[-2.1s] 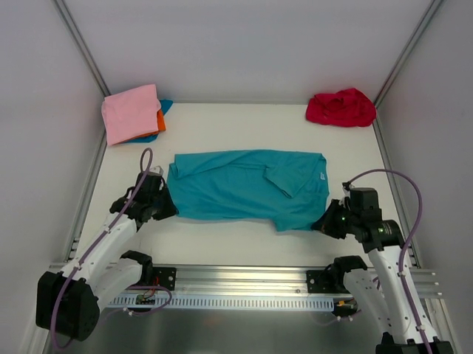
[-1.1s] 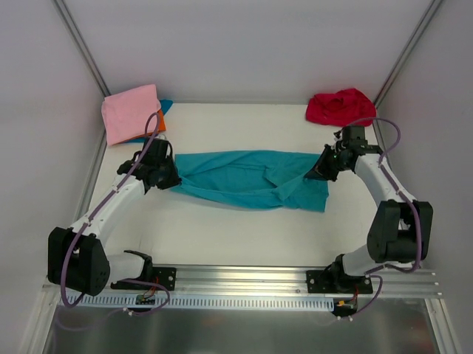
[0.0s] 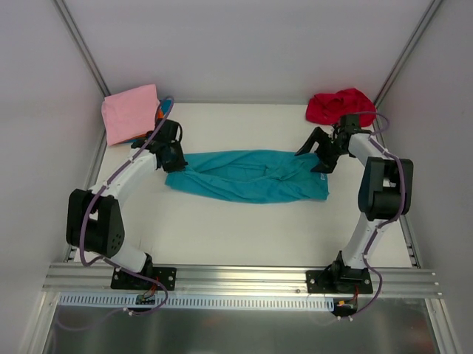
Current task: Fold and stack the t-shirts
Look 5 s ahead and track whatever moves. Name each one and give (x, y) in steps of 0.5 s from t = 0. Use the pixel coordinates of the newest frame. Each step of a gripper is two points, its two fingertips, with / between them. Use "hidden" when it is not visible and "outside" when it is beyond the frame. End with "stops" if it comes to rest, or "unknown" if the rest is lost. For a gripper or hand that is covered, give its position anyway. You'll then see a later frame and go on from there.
robot's left gripper: (183, 169)/(184, 169) (183, 158)/(184, 158) (166, 167)/(188, 159) (163, 168)/(186, 157) (162, 164)/(186, 154) (161, 171)/(185, 162) (160, 175)/(184, 166) (162, 178)/(185, 170) (164, 182)/(187, 174) (164, 182)/(187, 174) (162, 185)/(186, 177)
robot's right gripper: (297, 155)/(312, 170) (298, 160)/(313, 174) (291, 164)/(307, 177) (271, 168)/(289, 178) (268, 174)/(281, 181) (274, 175)/(274, 175) (273, 152)/(273, 152) (273, 150)/(290, 161) (281, 153)/(299, 164) (293, 158)/(311, 170) (301, 163)/(319, 175)

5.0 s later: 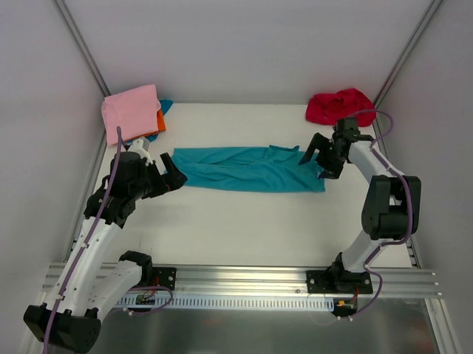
teal t-shirt: (250, 170) (250, 170) (251, 170) (255, 172) (259, 174) stops
robot's left gripper: (162, 185)/(186, 177) (161, 186)/(185, 179) (161, 187)/(185, 180) (161, 187)/(185, 180) (165, 188)/(188, 181) (176, 190)/(199, 182) (172, 172)/(195, 170) (169, 171)/(192, 172) (178, 174)/(198, 174) (188, 176)/(188, 176) (184, 176)/(185, 176)
robot's right gripper: (301, 163)/(319, 176) (302, 174)/(318, 184) (317, 181)/(317, 181) (335, 180)/(335, 180) (326, 177)/(347, 191) (316, 173)/(335, 187) stops

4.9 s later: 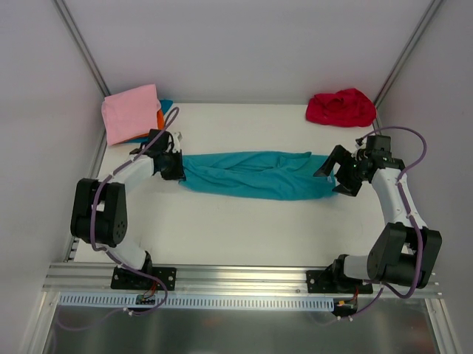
teal t-shirt: (259, 176) (261, 176) (256, 181) (254, 182) (249, 179) (237, 172) (224, 167) (224, 167) (224, 167) (225, 167) (239, 173)
robot's left gripper: (185, 178)/(185, 178) (185, 172)/(185, 172) (177, 205)/(195, 200) (175, 187)/(197, 183) (186, 183)/(206, 180) (186, 182)/(204, 183) (189, 190)/(205, 192) (183, 189)/(203, 188) (173, 204)/(196, 197) (176, 214)/(201, 210) (204, 219)/(230, 221)
robot's right gripper: (315, 175)/(333, 189) (314, 176)/(332, 190) (314, 176)/(331, 190) (304, 178)/(322, 191) (298, 175)/(314, 190) (286, 142)/(299, 156) (252, 118)/(261, 131) (297, 109)/(319, 112) (303, 169)/(326, 172) (306, 171)/(329, 174) (308, 175)/(332, 178)

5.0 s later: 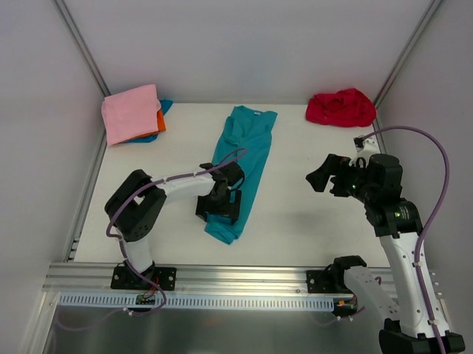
teal t-shirt: (240, 173) (246, 181) stops
robot's left gripper: (207, 220)/(232, 223) (231, 230)/(257, 233) (217, 214)/(243, 215) (204, 241)/(227, 243) (209, 236)/(232, 237) (205, 236)/(227, 236) (199, 232)/(221, 232) (188, 217)/(213, 220) (181, 216)/(206, 219) stops
robot's right gripper: (308, 176)/(332, 178) (304, 188)/(326, 191) (291, 202)/(310, 208) (276, 231)/(292, 237) (256, 233)/(271, 237) (254, 212)/(274, 215) (238, 230)/(263, 223) (225, 221)/(250, 215) (228, 225)/(245, 220) (232, 229)/(242, 226) (240, 227)/(240, 227)

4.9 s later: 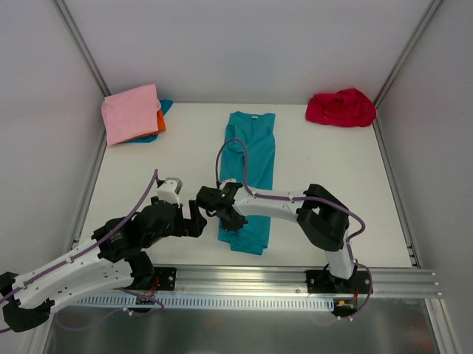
robot's left gripper: (180, 217)/(206, 221) (180, 218)/(205, 222) (181, 219)/(206, 223) (181, 219)/(207, 223) (180, 220)/(206, 224) (182, 220)/(207, 224) (196, 230)/(220, 235) (203, 233)/(226, 237) (225, 169)/(252, 175) (224, 145)/(246, 150) (235, 151)/(254, 155)
robot's right gripper: (237, 227)/(237, 227) (264, 222)/(264, 222) (286, 227)/(286, 227) (284, 229)/(284, 229) (250, 225)/(250, 225) (240, 230)/(255, 227) (270, 240)/(297, 237) (271, 239)/(298, 239) (279, 228)/(306, 230) (284, 226)/(311, 228) (282, 224)/(309, 226)

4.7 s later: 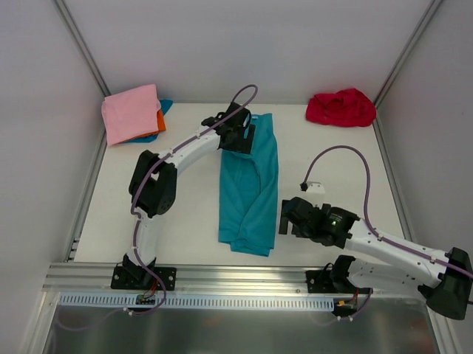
robot's left gripper: (225, 147)/(246, 152) (236, 155)/(255, 158) (239, 156)/(255, 158) (239, 155)/(255, 158) (237, 151)/(254, 154) (242, 153)/(251, 154) (245, 153)/(245, 153) (236, 146)/(237, 146) (225, 129)/(245, 131) (213, 159)/(236, 160) (203, 209)/(225, 208)
robot's right gripper: (283, 225)/(310, 227) (282, 223)/(308, 225) (282, 224)/(309, 226) (283, 225)/(310, 227) (281, 225)/(308, 227) (282, 225)/(309, 227) (283, 226)/(309, 228) (282, 226)/(308, 228) (281, 227)/(307, 229) (278, 228)/(304, 230) (266, 230)/(290, 232)

